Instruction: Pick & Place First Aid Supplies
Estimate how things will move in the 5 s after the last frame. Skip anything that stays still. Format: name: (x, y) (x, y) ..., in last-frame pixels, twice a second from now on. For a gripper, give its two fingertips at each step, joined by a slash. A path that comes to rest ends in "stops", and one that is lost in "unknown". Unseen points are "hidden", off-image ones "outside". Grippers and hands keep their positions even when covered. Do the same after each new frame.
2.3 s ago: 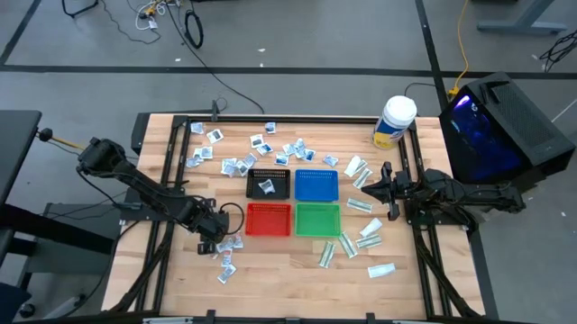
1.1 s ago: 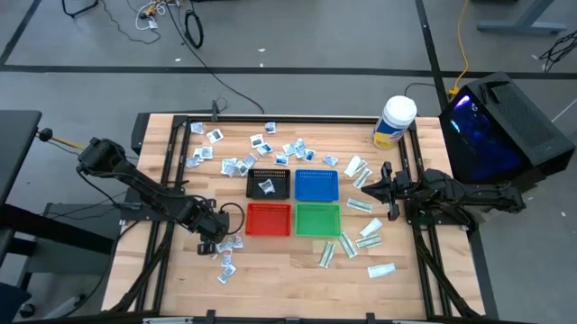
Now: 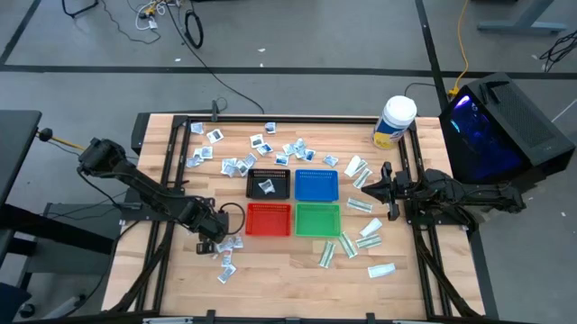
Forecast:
robot's left gripper: (216, 230)/(215, 232) (216, 230)/(215, 232) (215, 230)/(215, 231) (215, 227)/(215, 228) (241, 211)/(241, 212) (265, 211)/(265, 213) (267, 211)/(267, 218) (254, 211)/(254, 221) (232, 227)/(232, 238) (220, 238)/(217, 249) (214, 250)/(208, 262)

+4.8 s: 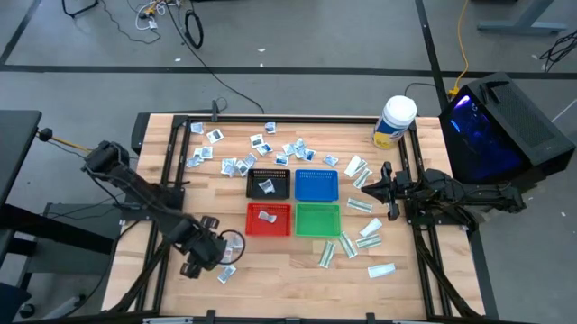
robot's left gripper: (211, 248)/(207, 259) (212, 247)/(204, 263) (212, 244)/(205, 258) (213, 244)/(207, 256) (212, 248)/(209, 254) (212, 248)/(209, 254) (212, 248)/(209, 254) (214, 252)/(211, 259) (217, 259)/(213, 266) (224, 253)/(221, 260) (246, 231)/(244, 238)

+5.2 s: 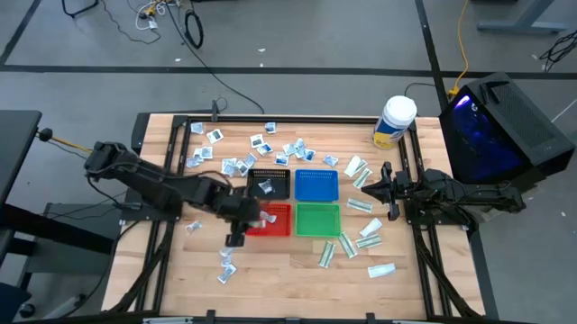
small white sachet: (257, 223) (267, 208) (270, 211) (269, 214) hidden (265, 217) stops
robot's left gripper: (254, 220)/(253, 228) (263, 206)/(264, 212) (267, 210)/(268, 217) (266, 213)/(267, 220) (266, 213)/(266, 222) (264, 210)/(263, 228) (244, 217)/(241, 237) (232, 225)/(230, 245) (228, 208)/(231, 227) (233, 190)/(235, 208) (229, 217)/(231, 236)

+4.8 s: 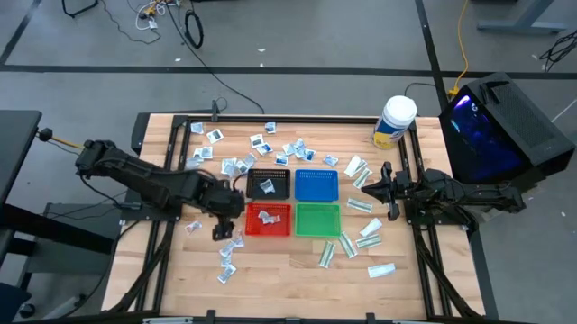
robot's left gripper: (234, 207)/(234, 226) (220, 229)/(229, 245) (218, 236)/(233, 247) (222, 239)/(238, 249) (224, 239)/(239, 250) (225, 240)/(239, 251) stops

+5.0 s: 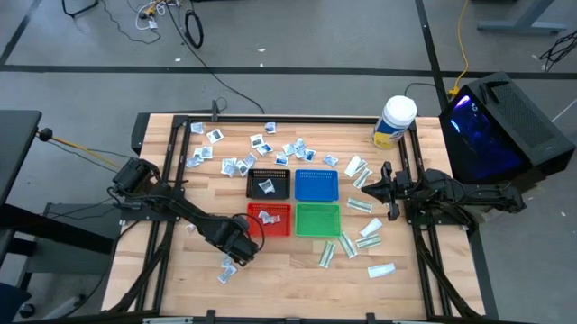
robot's left gripper: (229, 243)/(236, 250) (230, 242)/(238, 250) (231, 243)/(239, 251) (232, 244)/(239, 252) (230, 241)/(239, 252) (230, 243)/(238, 255) (230, 242)/(239, 254) (232, 245)/(237, 252) (233, 246)/(237, 251) (230, 245)/(235, 250) (221, 241)/(225, 246)

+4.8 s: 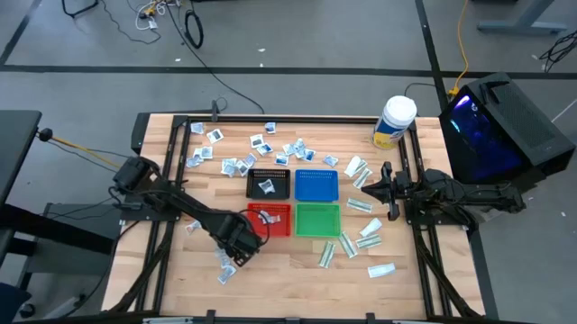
small white sachet: (222, 248) (214, 246) hidden hidden hidden hidden hidden hidden (277, 224) stops
robot's left gripper: (227, 245)/(231, 250) (218, 238)/(222, 243) (229, 215)/(234, 219) (254, 201)/(258, 206) (277, 192)/(280, 198) (281, 208)/(281, 215) (280, 216)/(280, 223) (279, 217)/(280, 224) (277, 215)/(278, 226) (269, 212)/(271, 227) (247, 222)/(246, 238)

